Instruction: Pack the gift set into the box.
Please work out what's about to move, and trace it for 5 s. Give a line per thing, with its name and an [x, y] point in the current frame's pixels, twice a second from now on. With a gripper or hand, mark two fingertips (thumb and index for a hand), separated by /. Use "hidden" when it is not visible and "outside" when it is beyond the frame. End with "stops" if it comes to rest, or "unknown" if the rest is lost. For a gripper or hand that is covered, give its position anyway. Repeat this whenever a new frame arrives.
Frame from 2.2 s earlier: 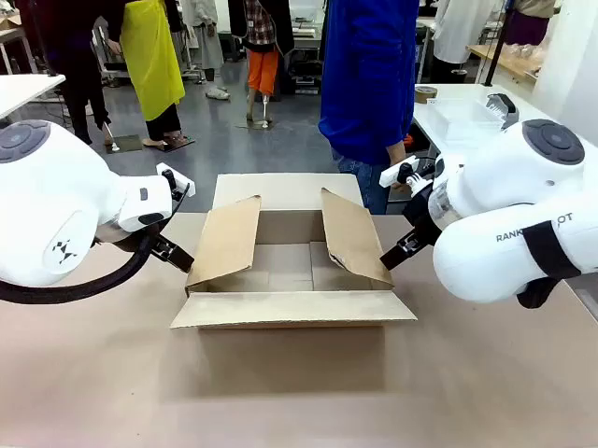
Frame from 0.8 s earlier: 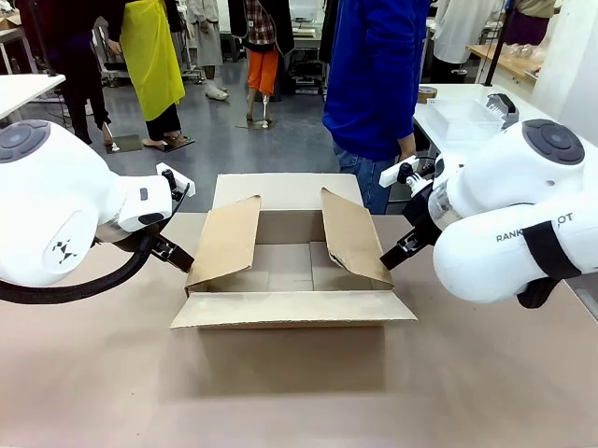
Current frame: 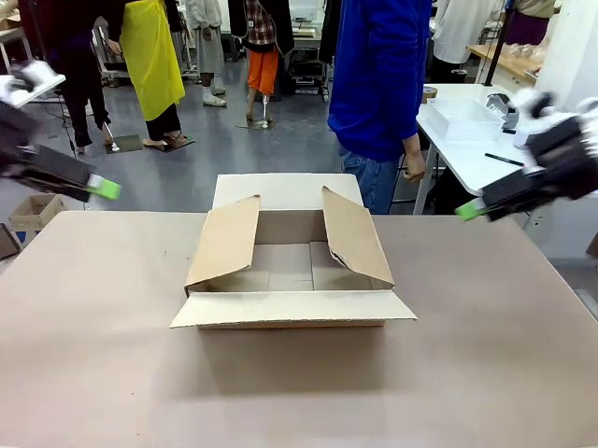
hand on the left: [420, 175]/[414, 182] [426, 145]/[419, 155] [477, 149]/[483, 156] [511, 138]/[525, 141] [488, 112]/[499, 115] [463, 117]/[474, 122] outside outside [546, 110]/[563, 105] outside outside
robot's left gripper: [122, 197]/[96, 196] outside outside outside/[7, 254] [176, 236]/[158, 238] [230, 263]/[207, 257] [241, 258]/[215, 249] [294, 249]/[253, 235] [290, 252]/[245, 240] [275, 242]/[229, 233] [267, 249]/[221, 241]
robot's right gripper: [483, 220]/[456, 218] outside outside outside [429, 217]/[411, 218] [382, 206]/[376, 225] stops

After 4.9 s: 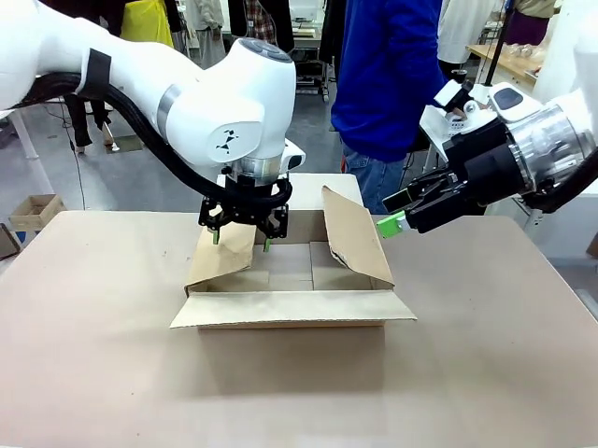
hand on the left: outside [461, 114]/[471, 118] outside outside outside outside outside [490, 95]/[520, 95] [497, 92]/[520, 94] outside outside
robot's left gripper: [268, 250]/[222, 241] [252, 237]/[205, 229] [221, 228]/[171, 220] [187, 221]/[136, 223] [164, 231]/[121, 246] stops
robot's right gripper: [385, 210]/[378, 229] [385, 210]/[378, 229] [385, 210]/[378, 229] [385, 210]/[378, 229] [385, 210]/[378, 229] [385, 210]/[378, 229] [353, 209]/[334, 228] [358, 211]/[315, 228] [337, 207]/[289, 225] [355, 220]/[306, 226] [369, 240]/[326, 243]

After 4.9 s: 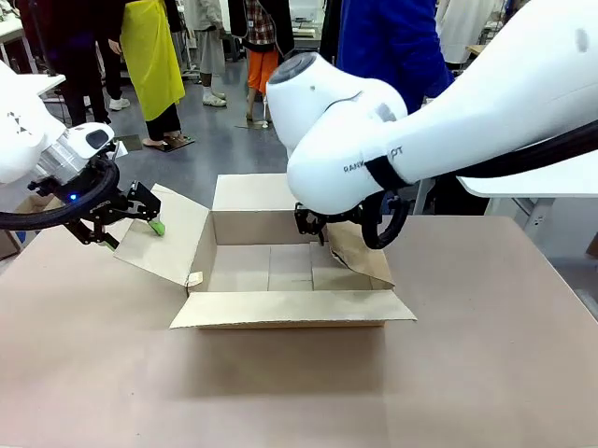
white plastic basket: hidden hidden hidden hidden [435, 105] [416, 110] [414, 132] [404, 122] [333, 137] [285, 197] [286, 256]
white digital clock: hidden hidden hidden hidden hidden [392, 106] [384, 133] [364, 122] [290, 129] [239, 188] [240, 254]
grey zippered pouch: hidden hidden hidden hidden hidden [420, 102] [418, 125] [408, 117] [343, 129] [301, 191] [302, 256]
hand on the left: outside outside [470, 133]/[480, 140] outside [425, 86]/[429, 100] [395, 93]/[404, 107] [368, 119]/[376, 133] [350, 107]/[354, 123] [276, 112]/[267, 124] [222, 169]/[207, 178] [233, 219]/[216, 236]
hand on the right: outside outside outside outside outside outside outside outside [371, 109]/[379, 138] [355, 164]/[367, 192] [345, 214]/[357, 235]
robot's right gripper: [368, 238]/[324, 241] [379, 225]/[336, 229] [431, 209]/[382, 210] [461, 239]/[412, 231] [458, 233]/[409, 227] stops

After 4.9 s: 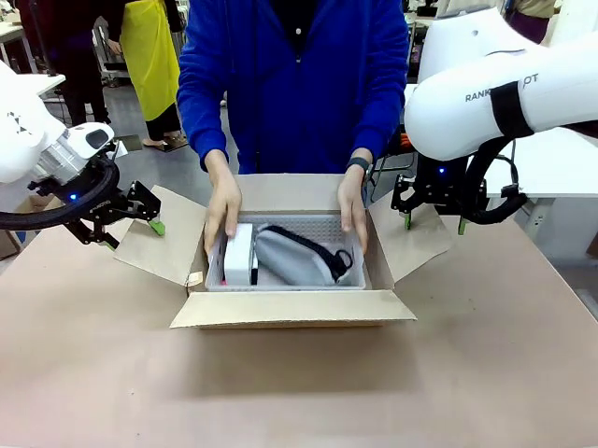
brown cardboard box: [292, 263] [292, 263] [292, 263] [292, 263] [292, 263] [292, 263] [292, 263] [292, 263] [292, 265] [292, 267] [294, 277]
hand on the left: [230, 234]/[207, 253] [247, 158]/[250, 170] outside outside outside [133, 197]/[157, 218] [206, 195]/[213, 225] [224, 189]/[231, 227] [176, 243]/[185, 278] [209, 258]/[209, 300] [243, 247]/[225, 289]
hand on the right: [346, 230]/[364, 252] [340, 149]/[328, 168] [362, 205]/[368, 220] [360, 202]/[365, 218] [361, 203]/[365, 220] [410, 187]/[405, 216] [362, 194]/[358, 223] [358, 185]/[349, 215] [349, 209]/[377, 232] [343, 217]/[351, 227] [342, 239]/[344, 246]
robot's left gripper: [164, 233]/[123, 249] [164, 233]/[123, 249] [157, 217]/[118, 237] [35, 131]/[41, 185] [24, 159]/[36, 212] [16, 145]/[30, 200] stops
robot's right gripper: [460, 233]/[410, 226] [460, 233]/[410, 226] [457, 227]/[408, 218] [505, 201]/[472, 164] [528, 222]/[508, 175] [523, 214]/[501, 168] stops

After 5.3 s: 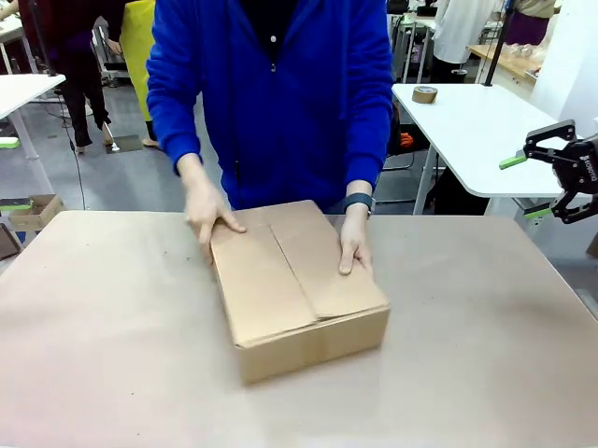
brown cardboard box: [298, 290] [283, 285] stops
hand on the left: [245, 230]/[208, 261] [258, 222]/[218, 242] [259, 223]/[219, 247] [259, 223]/[219, 247] [259, 223]/[219, 247] [259, 223]/[219, 247] [259, 223]/[219, 247] [259, 223]/[219, 247] [259, 223]/[219, 246] [254, 214]/[222, 235] [256, 202]/[239, 220]
hand on the right: [344, 272]/[371, 284] [332, 259]/[358, 283] [329, 230]/[352, 255] [328, 221]/[350, 245] [328, 221]/[350, 245] [328, 221]/[350, 245] [329, 221]/[350, 245] [329, 221]/[350, 245] [328, 222]/[350, 245] [331, 215]/[349, 234] [333, 205]/[344, 219]
robot's left gripper: [17, 147]/[31, 202] [17, 147]/[31, 202] [62, 153]/[77, 201] [153, 170]/[167, 186] [158, 179]/[170, 188] [236, 241]/[238, 205] [252, 271]/[260, 230] [261, 294]/[266, 257] [255, 286]/[258, 251] stops
robot's right gripper: [525, 214]/[503, 168] [525, 214]/[503, 168] [479, 221]/[454, 181] [370, 250]/[361, 228] [362, 241]/[365, 225] [324, 234]/[329, 257] [304, 239]/[307, 263] [309, 240]/[311, 266] stops

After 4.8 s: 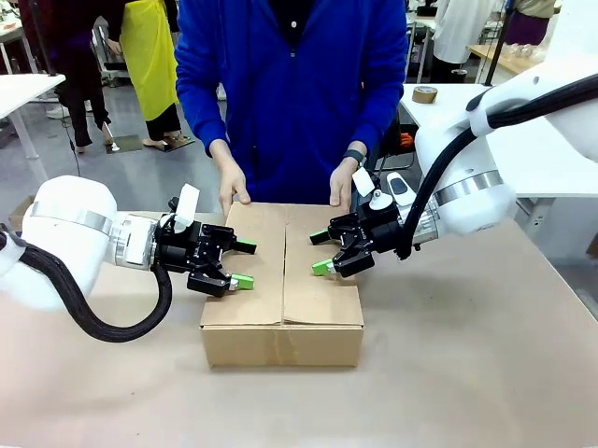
brown tape roll: [424, 94] [424, 94] [424, 94] [428, 94] [430, 99] [376, 121] [322, 135] [302, 135] [293, 158] [289, 170] [288, 172]
hand on the left: [247, 202]/[227, 220] [270, 203]/[256, 218] [309, 207]/[301, 222] [352, 181]/[343, 190] [370, 147]/[365, 158] [365, 112]/[363, 128] [295, 108]/[291, 118] [282, 126]/[279, 143] [287, 288]/[279, 301] [301, 348]/[284, 360] [320, 339]/[292, 353]
hand on the right: [335, 203]/[346, 217] [331, 207]/[341, 222] [400, 152]/[409, 163] [414, 90]/[423, 86] [423, 97]/[431, 96] [382, 112]/[380, 125] [332, 127]/[324, 115] [310, 110]/[311, 132] [297, 145]/[294, 164] [292, 162]/[282, 173] [291, 166]/[275, 166]

